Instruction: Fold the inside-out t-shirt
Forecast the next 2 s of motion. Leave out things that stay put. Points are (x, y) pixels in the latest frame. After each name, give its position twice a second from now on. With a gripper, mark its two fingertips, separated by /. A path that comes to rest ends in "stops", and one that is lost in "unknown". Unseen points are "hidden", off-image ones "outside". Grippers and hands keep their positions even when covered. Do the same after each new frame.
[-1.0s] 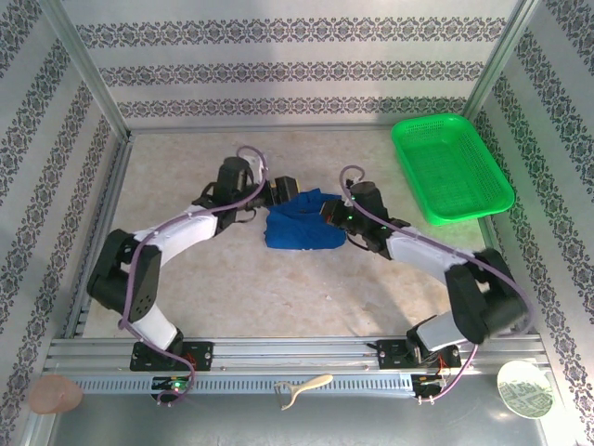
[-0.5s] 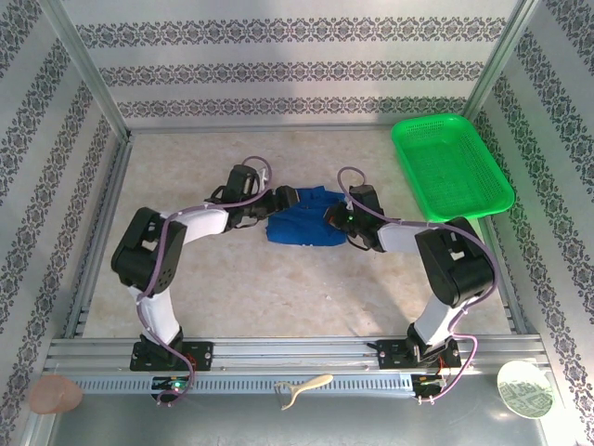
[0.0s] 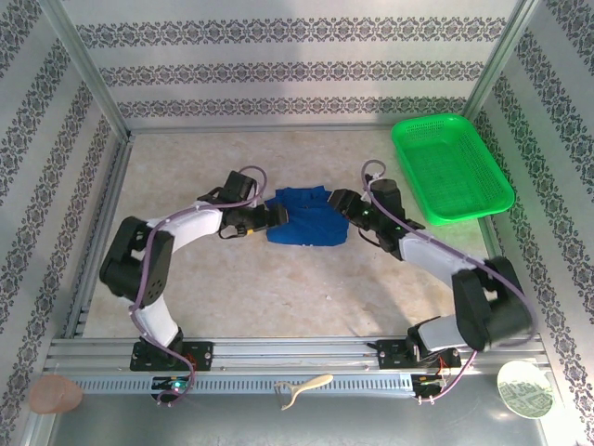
blue t-shirt: (307, 217) (310, 214) (222, 187) (187, 177) (187, 177)
robot's left gripper: (259, 227)/(284, 220) (280, 222)/(280, 222) (164, 192)/(182, 183) (146, 187)/(178, 176) (179, 219)/(210, 220)
robot's right gripper: (332, 197)/(341, 204) (363, 208)/(374, 217) (375, 218)/(396, 235) (409, 207)/(441, 223) (386, 219)/(418, 221)

